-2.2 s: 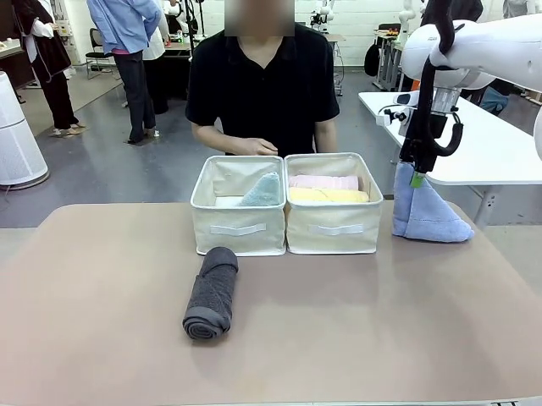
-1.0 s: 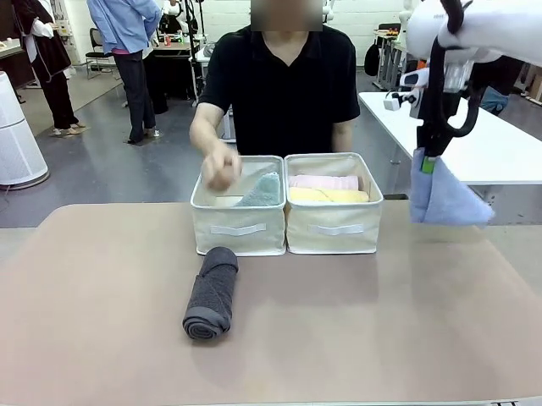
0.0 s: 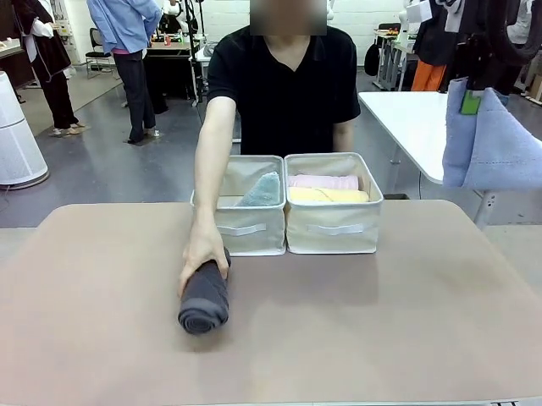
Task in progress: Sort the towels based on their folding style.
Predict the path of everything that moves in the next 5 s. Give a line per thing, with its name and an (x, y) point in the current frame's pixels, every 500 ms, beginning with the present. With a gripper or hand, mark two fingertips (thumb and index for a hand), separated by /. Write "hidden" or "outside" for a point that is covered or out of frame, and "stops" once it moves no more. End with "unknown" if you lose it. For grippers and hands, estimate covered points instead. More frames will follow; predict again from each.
blue triangle-folded towel: (491, 145) (510, 164) (528, 182) (538, 191) (535, 183) (532, 176) (511, 162) (463, 137) (393, 113) (326, 109) (318, 107)
dark gray rolled towel: (206, 290) (251, 224) (297, 159) (325, 129) (327, 152) (329, 175) (330, 189) stops
human hand on the left: (225, 278)/(180, 296) (260, 215)/(237, 230) (294, 152)/(294, 164) (316, 119)/(328, 128) (317, 131)/(330, 137) (318, 143)/(332, 147) (318, 150)/(333, 152) outside outside outside outside
robot's right gripper: (463, 111)/(467, 114) (413, 113)/(417, 115) (480, 115)/(483, 117) outside outside outside outside (529, 109)/(531, 113) (362, 67)/(362, 70) (300, 69)/(301, 72) (301, 70)/(302, 73)

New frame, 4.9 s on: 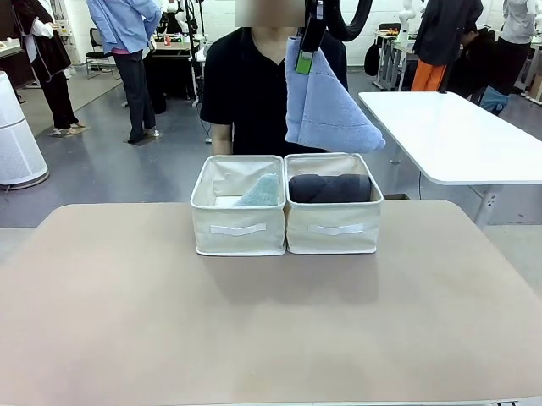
blue triangle-folded towel: (325, 108) (291, 104) (266, 110) (255, 127) (245, 136) (245, 137) (241, 144) (233, 151) (231, 155) (233, 160) (235, 167)
robot's right gripper: (301, 70)/(302, 73) (273, 57)/(274, 60) (246, 79)/(247, 83) (237, 87)/(238, 91) (227, 100)/(228, 104) (227, 101)/(228, 105) (226, 106)/(226, 110) (211, 123)/(211, 127) (210, 124)/(211, 128) (217, 131)/(218, 135) (219, 142)/(220, 145)

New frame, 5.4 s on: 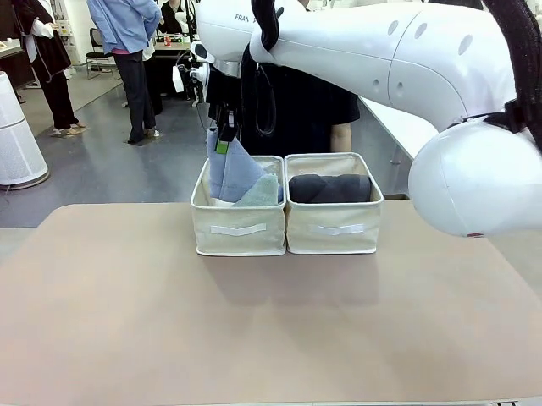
blue triangle-folded towel: (236, 173) (236, 175) (234, 179) (230, 186) (229, 188) (230, 188) (230, 187) (230, 187) (228, 186) (225, 184) (224, 184)
robot's right gripper: (219, 149)/(220, 153) (219, 150)/(220, 154) (216, 165)/(217, 168) (215, 175)/(216, 179) (214, 181)/(215, 186) (212, 170)/(215, 185) (212, 167)/(216, 185) (211, 165)/(216, 184) (205, 149)/(210, 169) (205, 146)/(209, 166) (213, 131)/(215, 149)

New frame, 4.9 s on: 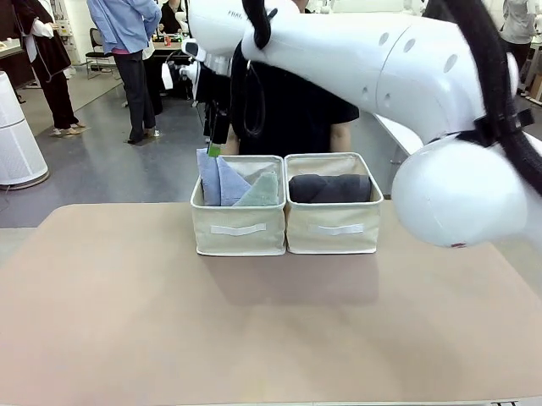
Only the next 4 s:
robot's right gripper: (209, 136)/(212, 156) (251, 118)/(248, 133) (324, 145)/(314, 164) (341, 150)/(330, 172) (341, 149)/(330, 172) (403, 104)/(425, 120) (500, 88)/(540, 103) (516, 114)/(540, 132) (524, 111)/(540, 129)

